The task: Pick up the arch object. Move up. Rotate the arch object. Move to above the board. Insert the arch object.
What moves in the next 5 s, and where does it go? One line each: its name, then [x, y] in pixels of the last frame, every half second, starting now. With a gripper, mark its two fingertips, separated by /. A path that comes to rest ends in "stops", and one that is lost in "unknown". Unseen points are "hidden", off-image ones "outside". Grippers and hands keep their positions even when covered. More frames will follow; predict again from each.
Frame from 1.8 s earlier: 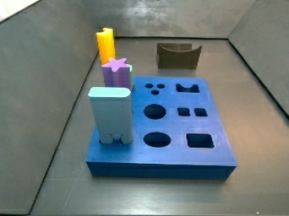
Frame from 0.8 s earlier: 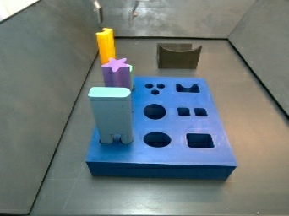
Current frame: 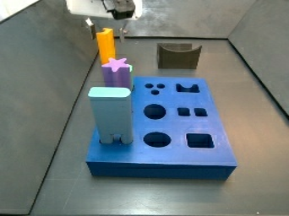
yellow arch peg: [106, 47] [106, 47] [105, 47] [104, 46] [103, 39] [108, 27] [116, 14] [119, 7] [119, 5] [119, 3] [120, 3]
gripper: [122, 43]/[97, 40] [117, 47]/[102, 45] [115, 47]/[104, 45] [113, 48]/[102, 46] [113, 38]/[101, 37] [118, 26]/[106, 25] [128, 10]/[115, 9] outside outside outside outside

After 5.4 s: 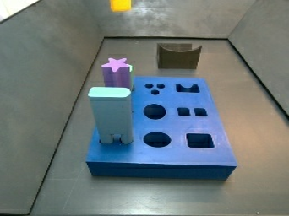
yellow arch peg: [121, 3] [121, 3] [121, 6] [121, 16] [122, 30] [123, 40] [124, 47] stops
gripper: outside outside outside [122, 18]/[123, 13] [123, 32]/[124, 27] [124, 43]/[125, 38] [124, 54]/[126, 42] [124, 41]/[125, 30] [123, 27]/[123, 17] [129, 28]/[118, 19] [133, 27]/[113, 20]

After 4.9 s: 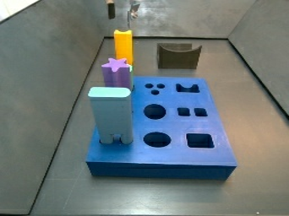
yellow arch peg: [124, 48] [124, 48] [124, 48] [124, 48] [124, 48] [123, 48] [124, 36] [124, 22] [124, 8] [124, 3] hidden
gripper: [132, 27]/[114, 20] [136, 26]/[111, 21] [138, 24]/[109, 23] [137, 27]/[108, 27] [137, 40]/[110, 39] [132, 49]/[116, 49] [131, 37]/[119, 38] [131, 21]/[118, 22] [131, 4]/[117, 5] outside outside

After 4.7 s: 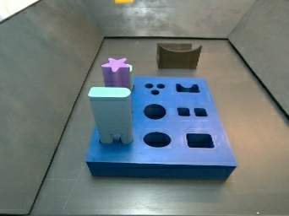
yellow arch peg: [124, 1] hidden hidden hidden hidden hidden [156, 10] [160, 23] [169, 41] [179, 57] [189, 71]
gripper: outside outside outside outside outside outside outside [173, 26]/[150, 24] [182, 54]/[162, 52] [188, 62]/[168, 60] [200, 75]/[181, 74]

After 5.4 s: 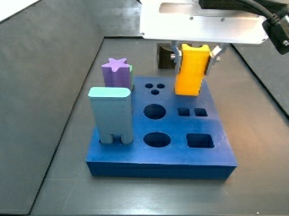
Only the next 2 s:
yellow arch peg: [192, 70] [194, 66] [195, 66] [189, 71] [184, 79]
blue board with shaped holes: [161, 126] [160, 124] [160, 124] [158, 125] [154, 127]
light blue two-pronged peg: [112, 116] [112, 116] [112, 116] [109, 117] [105, 118]
purple star peg: [118, 87] [118, 87] [118, 87] [115, 88] [111, 89]
green peg: [125, 78] [125, 78] [125, 78] [122, 79] [118, 80]
gripper: [201, 74]/[183, 73] [204, 69]/[186, 69] [205, 69]/[187, 69] [196, 76]/[179, 75] [191, 88]/[174, 87]

